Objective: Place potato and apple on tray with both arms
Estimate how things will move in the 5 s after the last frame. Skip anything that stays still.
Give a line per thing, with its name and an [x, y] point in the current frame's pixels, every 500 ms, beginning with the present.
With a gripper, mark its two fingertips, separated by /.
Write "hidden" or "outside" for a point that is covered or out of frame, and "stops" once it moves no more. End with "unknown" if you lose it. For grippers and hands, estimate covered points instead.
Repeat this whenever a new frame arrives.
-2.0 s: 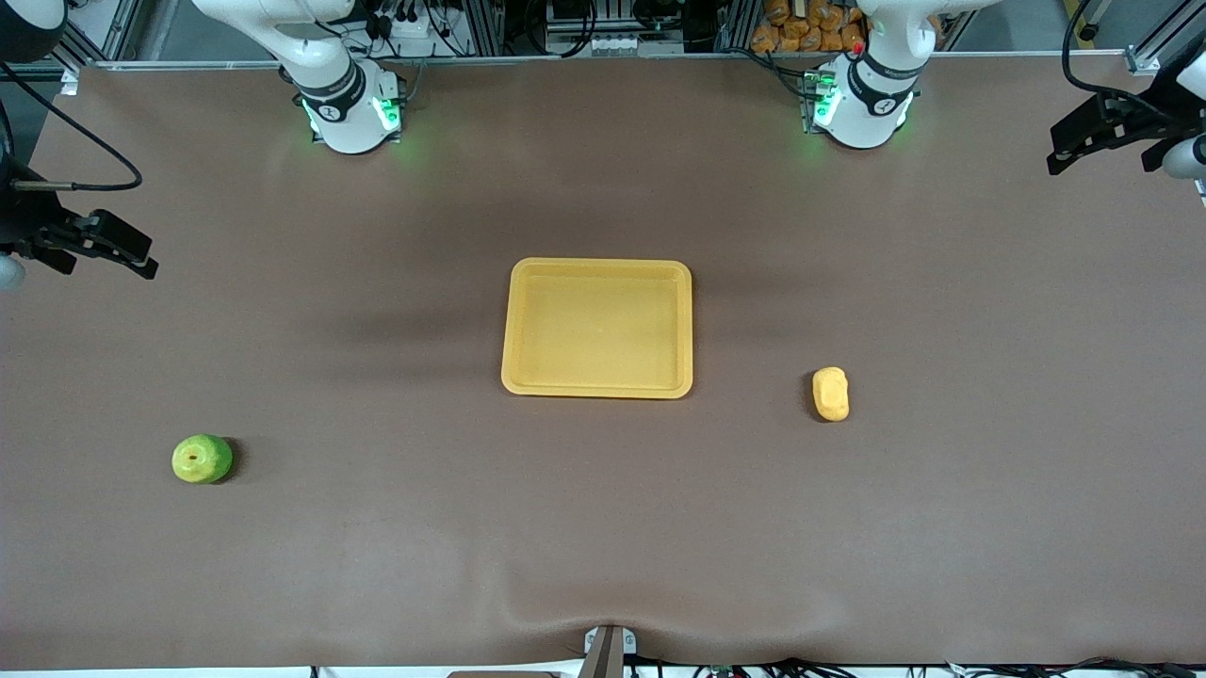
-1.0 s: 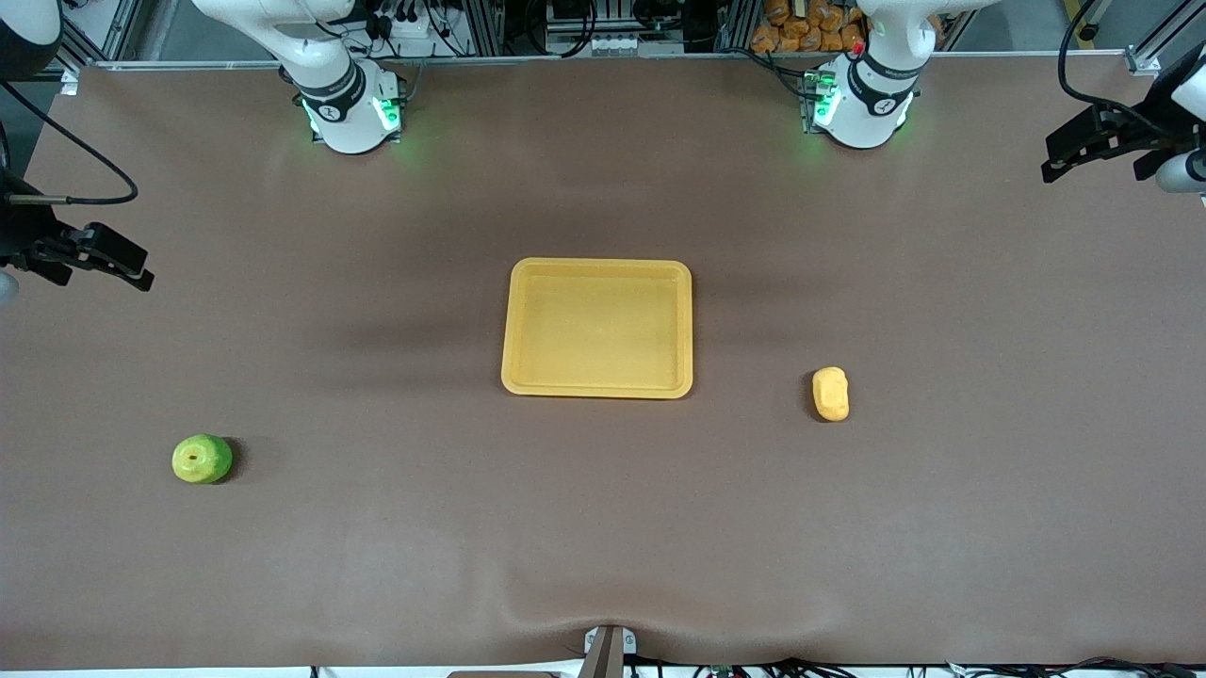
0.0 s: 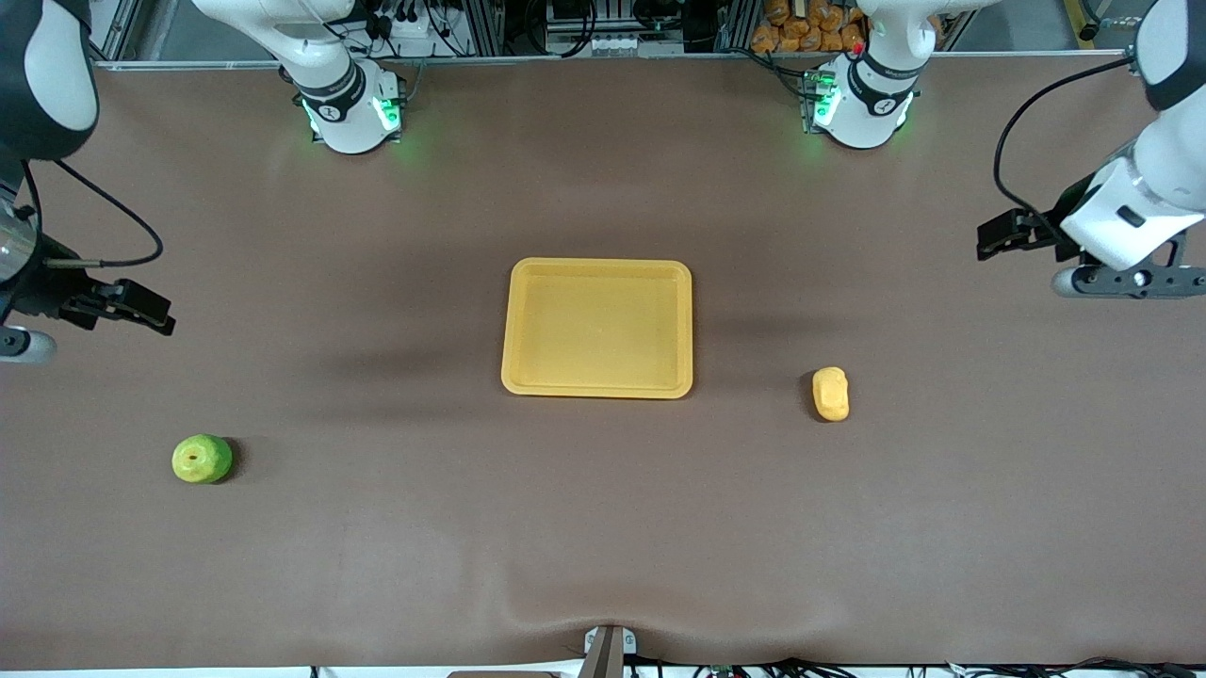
robot's left gripper: [987, 258]/[1061, 258] [945, 296]/[1014, 298] [894, 327]/[956, 328] [859, 349]/[915, 346] [845, 372]/[899, 365] [823, 386]/[873, 378] [817, 389]/[863, 383] [817, 394]/[860, 389] [817, 399]/[857, 394] stops
robot's right gripper: [97, 322]/[168, 327] [108, 347]/[177, 352] [111, 367]/[178, 374] [130, 394]/[194, 401] [152, 428]/[209, 437] [151, 443]/[204, 453] [154, 447]/[206, 456] [165, 446]/[216, 454] [168, 449]/[219, 453] [175, 448]/[225, 450] [177, 450]/[227, 451]

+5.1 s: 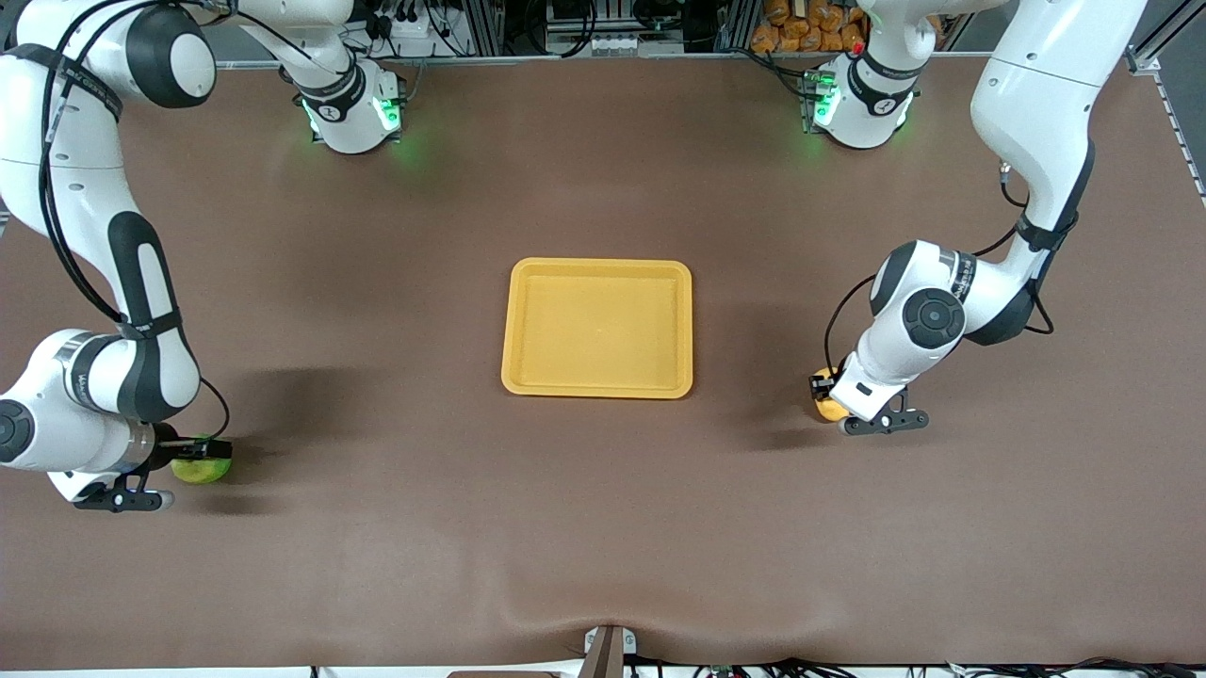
green apple: [202, 458] [200, 459] [198, 457] [198, 456] [191, 443] [181, 426] [186, 392] [201, 355] [214, 335] [278, 334] [345, 334]
yellow potato: [831, 394] [803, 388] [758, 368] [700, 342] [677, 335] [666, 335] stops
robot's left gripper: [825, 400]/[851, 397] [810, 398]/[836, 396] [748, 371]/[775, 374] [699, 343]/[726, 348] [659, 332]/[686, 334] [652, 336]/[677, 336] [646, 334]/[671, 334] [653, 341]/[678, 340] [653, 341]/[680, 339] [645, 342]/[695, 339] [697, 352]/[756, 344]
robot's right gripper: [178, 450]/[225, 451] [178, 452]/[221, 452] [180, 449]/[222, 449] [179, 448]/[222, 447] [172, 444]/[218, 442] [159, 422]/[208, 418] [152, 385]/[202, 379] [170, 348]/[222, 339] [192, 329]/[244, 320] [253, 322]/[306, 319] [326, 324]/[377, 325]

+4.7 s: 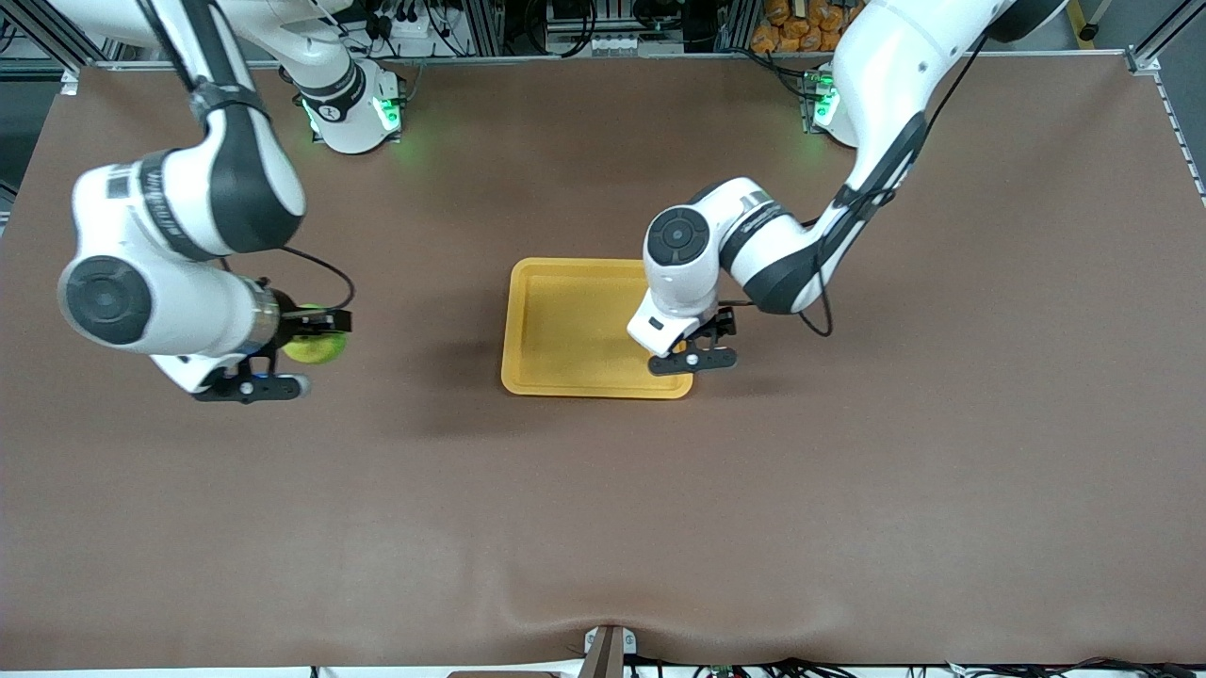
green apple: [313, 335] [371, 333] [429, 330] [485, 328] [508, 326] [531, 325] [540, 322] stops
robot's left gripper: [664, 347]/[716, 340] [743, 352]/[805, 345] [838, 325]/[910, 319] [954, 293]/[1037, 289] [1029, 259]/[1121, 246] [1070, 222]/[1159, 210] [1061, 208]/[1149, 196] [1047, 208]/[1134, 198] [1042, 208]/[1129, 199] [1040, 206]/[1128, 197] [1036, 200]/[1124, 192]
robot's right gripper: [288, 325]/[341, 324] [340, 323]/[390, 325] [414, 315]/[462, 318] [460, 317]/[506, 321] [503, 317]/[548, 322] [514, 317]/[556, 322] [525, 312]/[567, 316] [523, 311]/[563, 314] [517, 314]/[564, 320] [517, 316]/[565, 325] [502, 319]/[554, 331]

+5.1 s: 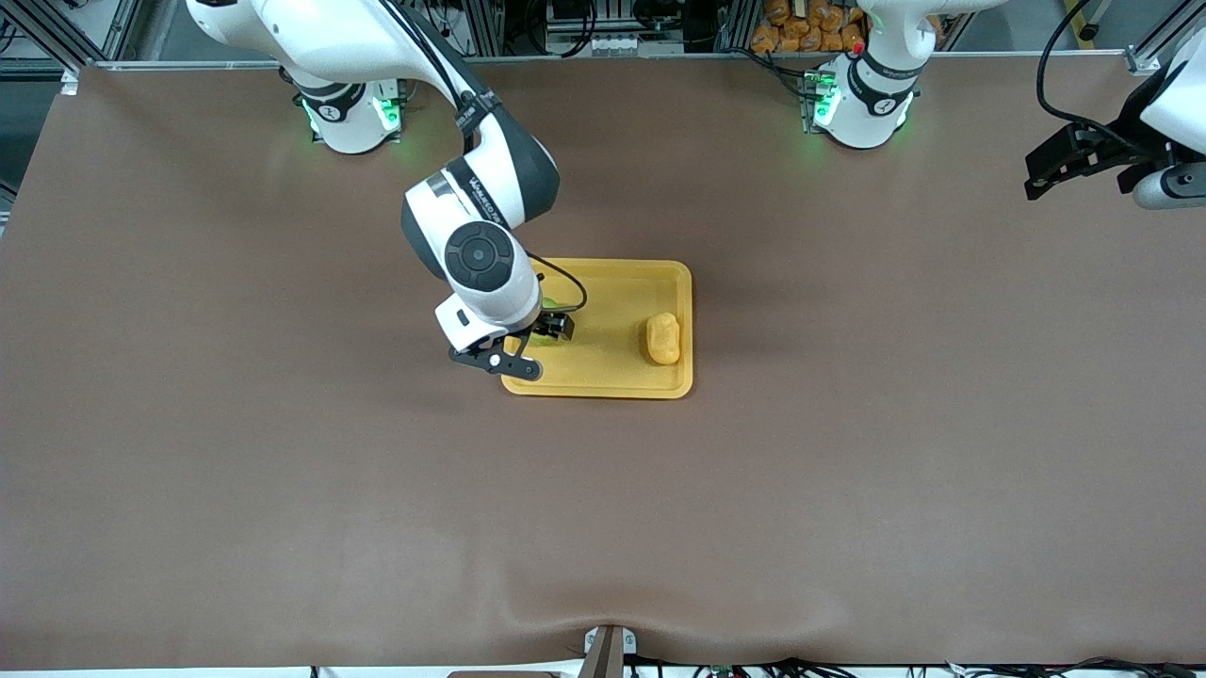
robot's left gripper: [1036, 199]/[1124, 191] [1032, 197]/[1120, 190] [1030, 195]/[1117, 188] [1027, 193]/[1114, 186] [1014, 189]/[1101, 183] [1011, 174]/[1098, 168] [1011, 174]/[1098, 168] [1012, 174]/[1100, 168] [1008, 178]/[1092, 169] [1001, 190]/[1084, 181] [1006, 191]/[1090, 183]
robot's right gripper: [500, 320]/[553, 333] [477, 327]/[533, 342] [415, 326]/[476, 343] [339, 331]/[401, 353] [241, 332]/[306, 347] [145, 327]/[213, 338] [93, 311]/[166, 315] [76, 277]/[151, 273] [18, 273]/[98, 264] [36, 267]/[119, 262] [21, 264]/[110, 261]

